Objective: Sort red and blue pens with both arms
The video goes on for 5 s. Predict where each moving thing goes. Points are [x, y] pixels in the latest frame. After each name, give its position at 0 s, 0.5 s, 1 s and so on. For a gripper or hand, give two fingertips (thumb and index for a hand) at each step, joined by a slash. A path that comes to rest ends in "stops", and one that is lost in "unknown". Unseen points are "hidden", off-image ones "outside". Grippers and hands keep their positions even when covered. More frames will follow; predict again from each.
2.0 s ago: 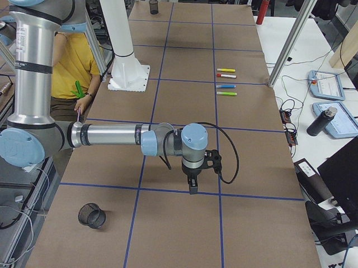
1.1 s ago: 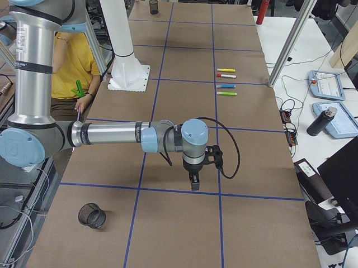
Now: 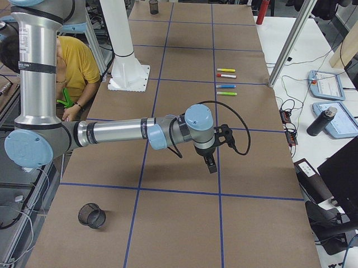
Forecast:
reacher stick with green handle: [65, 137] [61, 142] [57, 147] [53, 152] [55, 152] [58, 151] [58, 148] [60, 145] [65, 139] [71, 134] [71, 133]
hand on the left: [54, 61]/[57, 56] [50, 68]/[53, 64] [47, 75]/[50, 71] [44, 82]/[46, 78] [47, 81]/[49, 77] [50, 78]/[52, 74] [51, 72]/[54, 67] [52, 63]/[55, 57] [54, 51]/[57, 45] [56, 38]/[58, 32] [56, 37]/[50, 28]
hand on the right: [63, 118]/[67, 122] [60, 123]/[63, 127] [56, 128]/[60, 132] [53, 133]/[56, 138] [56, 132]/[59, 137] [58, 131]/[61, 135] [58, 128]/[61, 133] [59, 125]/[62, 129] [64, 120]/[67, 124] [69, 115]/[72, 119] [70, 114]/[73, 118]
robot's left gripper: outside outside outside/[210, 3] [215, 11]/[211, 14] [216, 27]/[213, 28] [221, 43]/[219, 45] [227, 55]/[226, 59] [226, 65]/[226, 71] [223, 69]/[223, 76] [221, 72]/[220, 78] [220, 73]/[219, 78]
robot's right gripper: [205, 151]/[212, 169] [215, 141]/[223, 158] [221, 125]/[230, 141] [221, 111]/[228, 126] [221, 96]/[225, 110] [219, 90]/[223, 103] stops

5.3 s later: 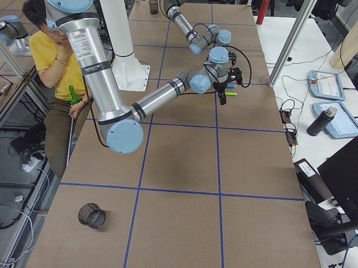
white marker with red cap: hidden hidden hidden hidden hidden hidden hidden [219, 48] [217, 31] [215, 14] hidden
hand on the left: [55, 38]/[44, 27] [55, 39]/[44, 29] [56, 40]/[45, 30] [57, 42]/[46, 32] [57, 44]/[53, 36] [57, 47]/[59, 40] [59, 54]/[66, 51] [72, 92]/[74, 95] stops
robot's left gripper: [220, 73]/[219, 78] [219, 74]/[219, 77] [219, 75]/[219, 77] [218, 74]/[218, 76] [218, 74]/[218, 75] [218, 73]/[218, 74] [218, 67]/[218, 68] [212, 48]/[211, 49] [211, 29]/[211, 29] [207, 13]/[207, 14] [201, 1]/[201, 3]

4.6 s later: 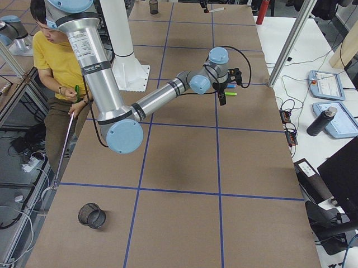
white marker with red cap: [215, 10] hidden hidden hidden hidden hidden hidden hidden [153, 3] [154, 5] [154, 7]
hand on the left: [74, 91]/[77, 94] [74, 91]/[76, 95] [74, 91]/[76, 95] [74, 91]/[76, 94] [74, 90]/[77, 93] [75, 89]/[77, 92] [71, 78]/[73, 80] [66, 68]/[70, 67] [62, 57]/[66, 55] [66, 88]/[68, 90] [69, 114]/[69, 120]
robot's left gripper: [206, 10]/[206, 11] outside/[199, 1] outside outside outside outside outside outside stops

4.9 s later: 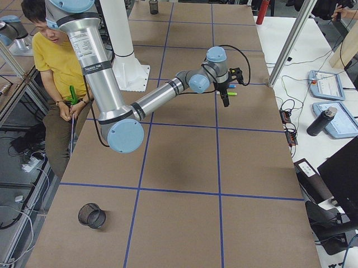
reacher stick with green handle: [72, 133] [72, 133] [72, 133] [72, 133] [72, 133] [72, 133] [71, 133] [62, 136] [55, 138] [49, 139] [45, 140]
hand on the left: [69, 114]/[69, 120] [69, 114]/[69, 120] [69, 114]/[69, 120] [69, 114]/[69, 120] [69, 114]/[69, 120] [69, 114]/[69, 120] [69, 114]/[69, 120] [61, 121]/[61, 128] [55, 127]/[55, 133] [51, 131]/[50, 138] [48, 135]/[46, 142]
hand on the right: [70, 114]/[73, 119] [70, 114]/[73, 119] [70, 114]/[73, 119] [70, 114]/[73, 119] [70, 114]/[73, 119] [70, 114]/[73, 119] [68, 114]/[72, 118] [60, 117]/[63, 122] [55, 117]/[58, 123] [52, 117]/[54, 124] [49, 118]/[52, 125]
robot's right gripper: [223, 94]/[226, 106] [223, 94]/[227, 106] [223, 94]/[227, 106] [222, 94]/[226, 106] [222, 94]/[225, 106] [220, 95]/[224, 107] [219, 95]/[222, 107] [215, 89]/[217, 101] [220, 83]/[221, 93] [224, 74]/[224, 83] [222, 74]/[223, 82]

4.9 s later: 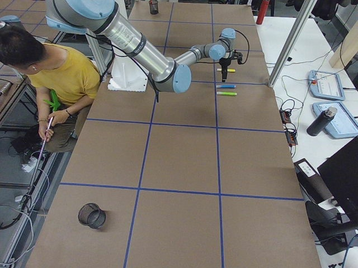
blue pen: [225, 87] [225, 87] [225, 87] [225, 87] [225, 87] [225, 87] [225, 87] [227, 81] [230, 77] [231, 83] [232, 89]
robot's right gripper: [223, 73]/[223, 82] [220, 77]/[221, 84] [219, 83]/[220, 87] [219, 84]/[219, 88] [217, 85]/[218, 88] [217, 86]/[217, 88] [217, 86]/[217, 88] [217, 84]/[217, 85] [221, 75]/[221, 76] [224, 74]/[224, 76] [223, 83]/[224, 85]

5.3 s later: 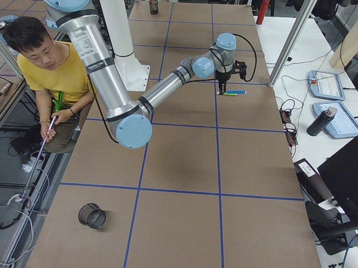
blue pen: [233, 93] [219, 122] [204, 150] [169, 167] [134, 184] [107, 195] [102, 193] [97, 191] [92, 199] [90, 205] [91, 209]
hand on the left: [49, 133]/[47, 140] [49, 133]/[47, 140] [49, 133]/[47, 140] [49, 133]/[47, 140] [49, 133]/[47, 140] [49, 133]/[47, 140] [49, 134]/[46, 140] [49, 134]/[45, 140] [47, 134]/[43, 139] [44, 135]/[41, 140] [41, 136]/[37, 142]
hand on the right: [52, 116]/[55, 123] [52, 116]/[55, 123] [52, 116]/[55, 123] [52, 116]/[55, 123] [53, 116]/[56, 123] [56, 116]/[59, 123] [66, 116]/[70, 122] [75, 115]/[80, 121] [60, 103]/[60, 109] [51, 97]/[49, 102] [54, 99]/[51, 106]
robot's right gripper: [221, 91]/[221, 94] [213, 116]/[213, 118] [190, 151]/[191, 154] [147, 183]/[146, 187] [109, 190]/[107, 194] [97, 179]/[94, 182] [95, 170]/[92, 172] [91, 174]/[88, 176] [86, 179]/[82, 181] [83, 188]/[80, 190] [81, 190]/[78, 191]

